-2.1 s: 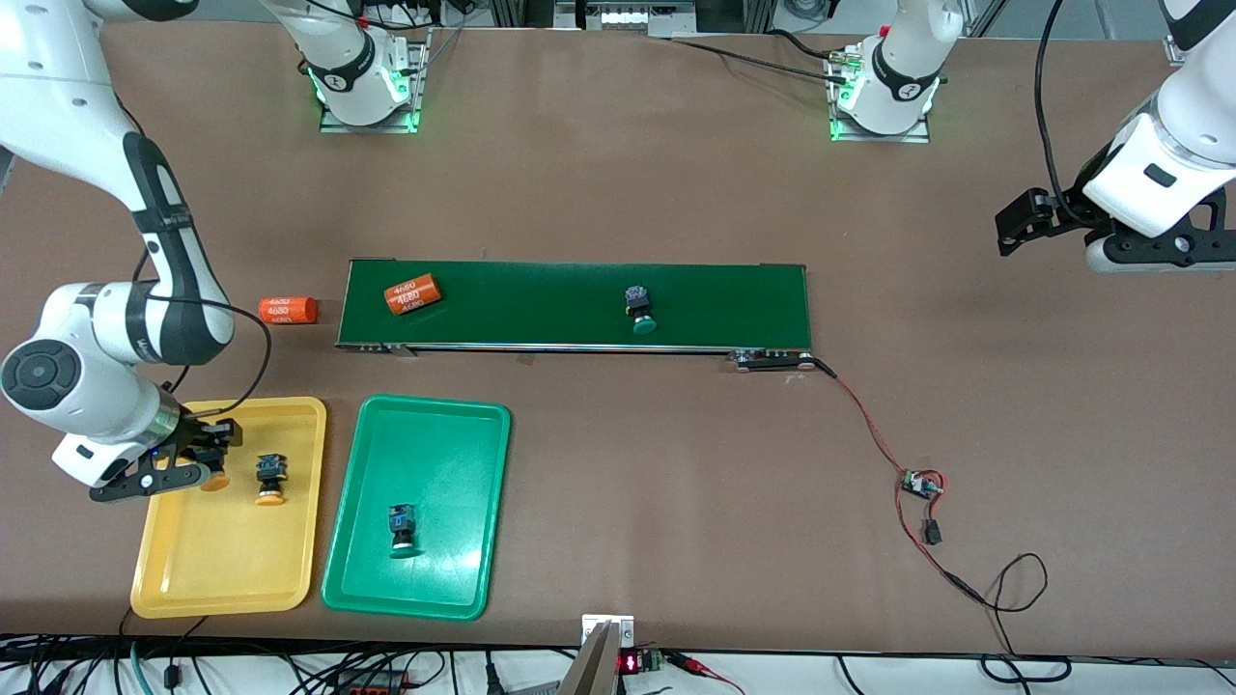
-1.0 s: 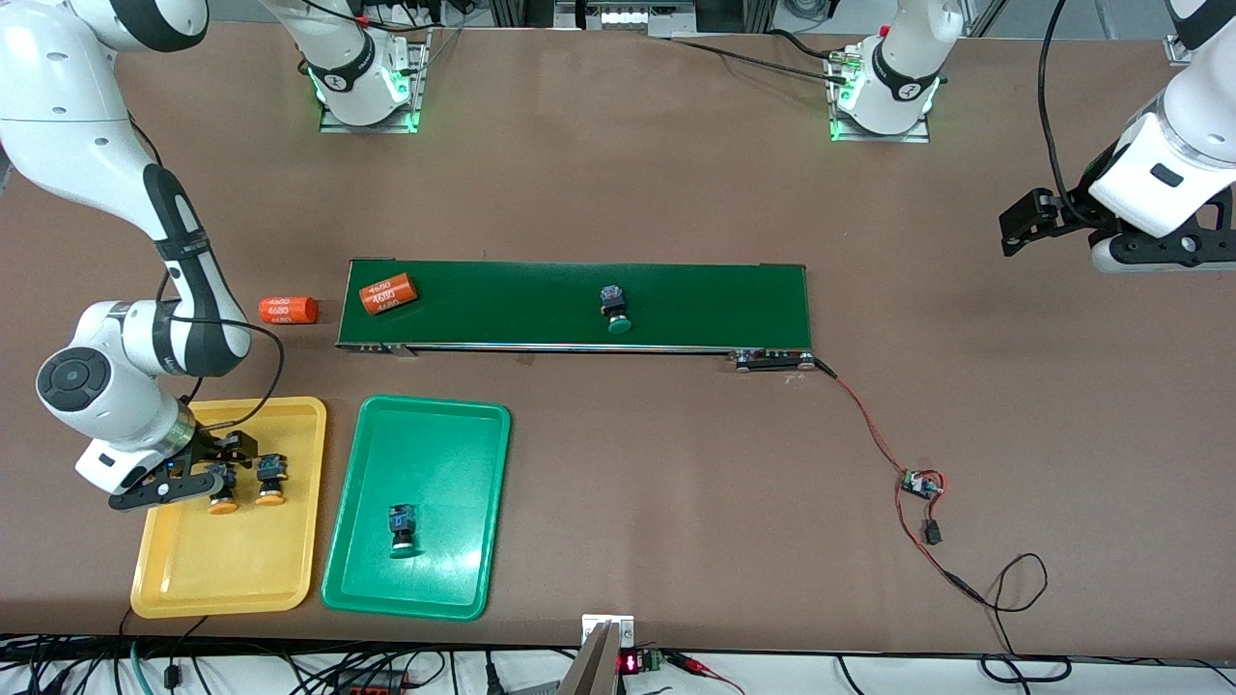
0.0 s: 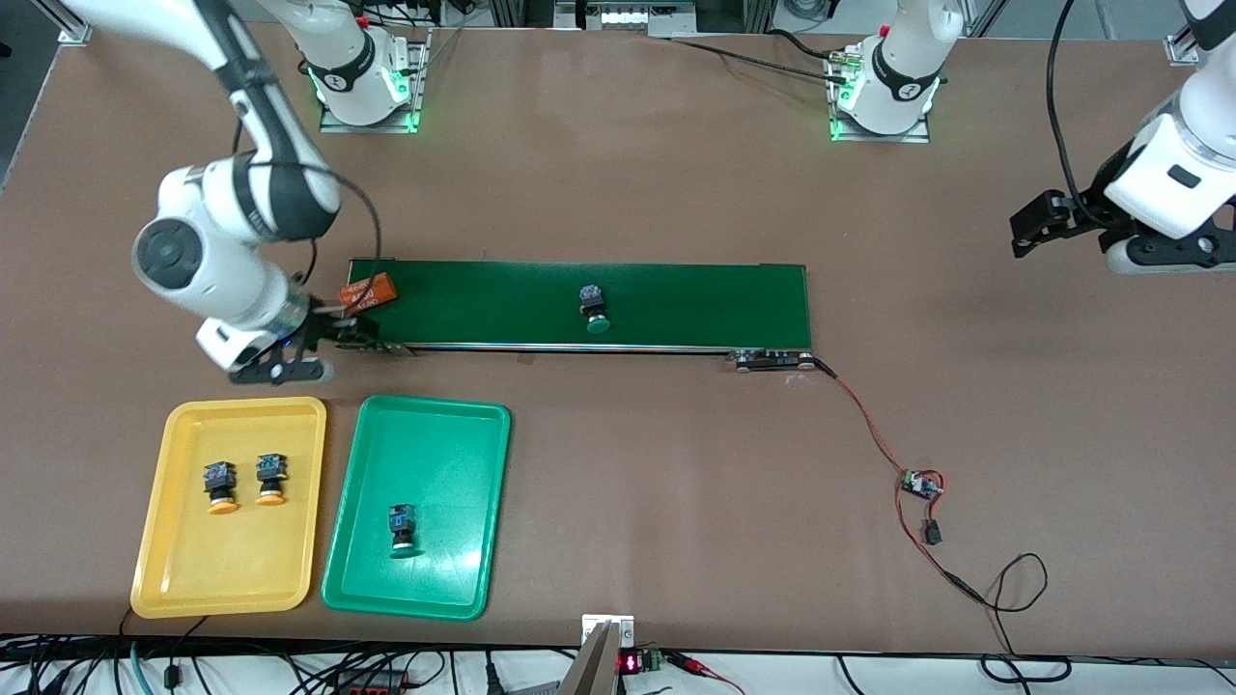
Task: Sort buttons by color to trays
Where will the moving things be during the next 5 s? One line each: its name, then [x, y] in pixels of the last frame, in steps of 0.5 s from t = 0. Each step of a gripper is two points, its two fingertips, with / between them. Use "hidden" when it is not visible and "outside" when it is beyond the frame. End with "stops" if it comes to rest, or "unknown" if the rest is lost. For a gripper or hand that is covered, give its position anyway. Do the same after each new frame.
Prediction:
green push button: [593, 309] [582, 309] [571, 309] [561, 309] [550, 309] [540, 309] [529, 309] [500, 338] [452, 398] [446, 438] [454, 459]
orange cylinder: [367, 293] [354, 293] [343, 292] [335, 297] [327, 302] [322, 305] [322, 305] [322, 305] hidden hidden [322, 305]
robot's left gripper: [1018, 251]/[1097, 247] [1025, 258]/[1103, 252] [1018, 257]/[1094, 253] [1015, 258]/[1093, 255] [1002, 256]/[1080, 255] [975, 252]/[1053, 253] [976, 249]/[1053, 250] [974, 240]/[1052, 241] stops
robot's right gripper: [317, 346]/[372, 343] [438, 288]/[493, 290] [476, 271]/[530, 275] [500, 274]/[552, 279] [507, 289]/[559, 295] [510, 298]/[559, 304] [517, 308]/[539, 310] [491, 333]/[514, 335] [424, 402]/[449, 402] [449, 446]/[472, 446] [438, 462]/[464, 463]

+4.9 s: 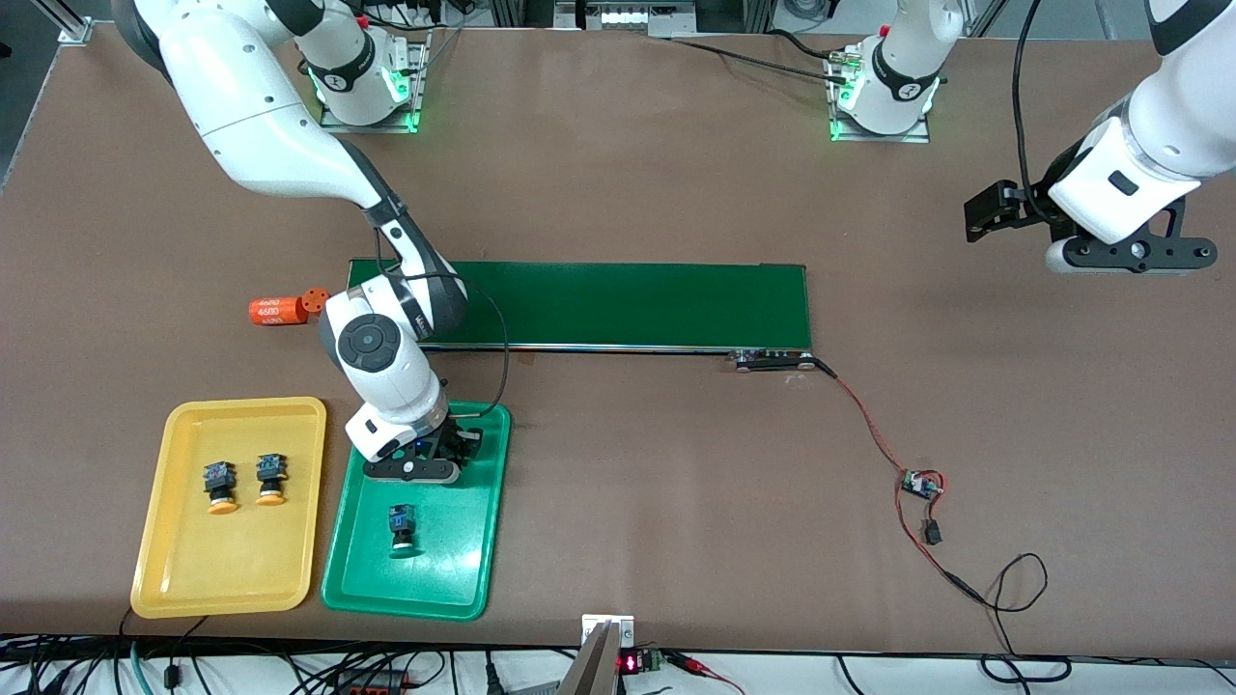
robot's left gripper: [971, 235]/[1048, 236] [976, 235]/[1054, 236] [978, 232]/[1058, 234] [960, 229]/[1040, 230] [974, 232]/[1054, 227] [976, 230]/[1057, 224] [991, 230]/[1074, 223] [1001, 230]/[1084, 222] stops
robot's right gripper: [440, 461]/[463, 462] [418, 466]/[470, 467] [341, 444]/[401, 449] [222, 365]/[289, 370] [131, 299]/[204, 304] [87, 258]/[163, 261] [94, 250]/[169, 253] stops

